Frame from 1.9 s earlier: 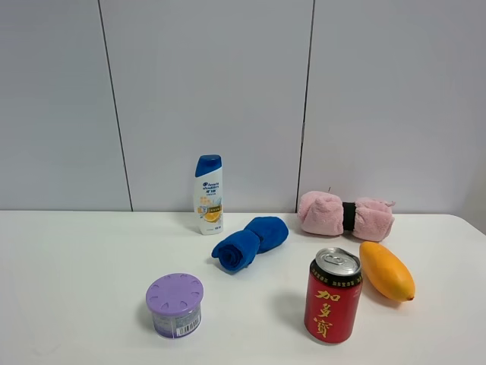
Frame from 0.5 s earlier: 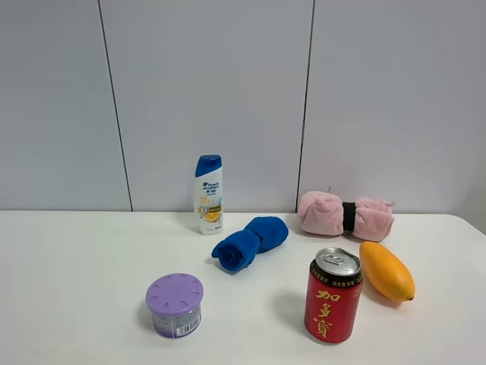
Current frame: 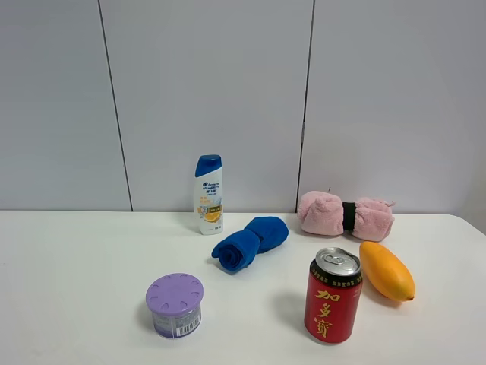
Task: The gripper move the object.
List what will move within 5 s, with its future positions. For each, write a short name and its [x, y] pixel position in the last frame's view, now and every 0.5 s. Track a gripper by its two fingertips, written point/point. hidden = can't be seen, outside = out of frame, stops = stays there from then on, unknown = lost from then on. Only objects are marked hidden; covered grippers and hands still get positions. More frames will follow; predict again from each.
black robot gripper: outside outside outside outside outside [423, 84]/[484, 88] [418, 144]/[484, 148] [398, 194]/[465, 195] [373, 232]/[436, 231] [358, 257]/[418, 253] [357, 263]/[415, 264]

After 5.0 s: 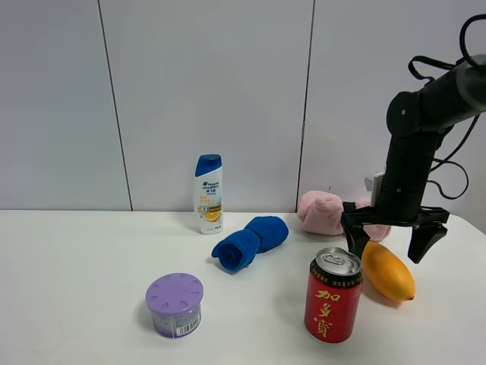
orange mango: [387, 271] [387, 272] [388, 272] [396, 267] [415, 209] [402, 126] [312, 80] [201, 81] [179, 183] [175, 220] [175, 237]
black robot gripper: [357, 262]/[415, 262] [359, 274]/[414, 277] [365, 279]/[409, 275] [374, 276]/[413, 269] [389, 218]/[433, 211] [373, 137]/[426, 128] [282, 93]/[337, 83] [172, 92]/[218, 83] [157, 196]/[191, 183] [156, 236]/[188, 222] [158, 253]/[189, 238]

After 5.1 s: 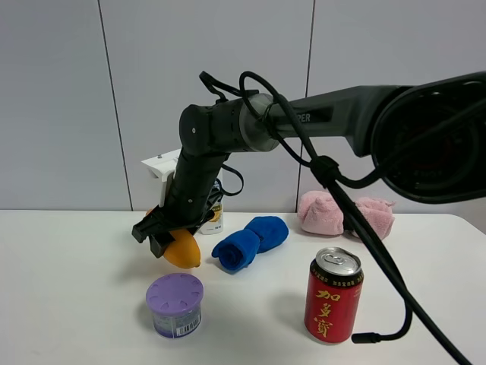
orange mango: [175, 241] [173, 245] [166, 253] [162, 257] stops
black robot gripper: [158, 257]/[189, 242] [152, 250]/[187, 235] [138, 230]/[182, 214] [133, 138]/[186, 127] [137, 15]/[197, 10] outside outside outside outside outside outside

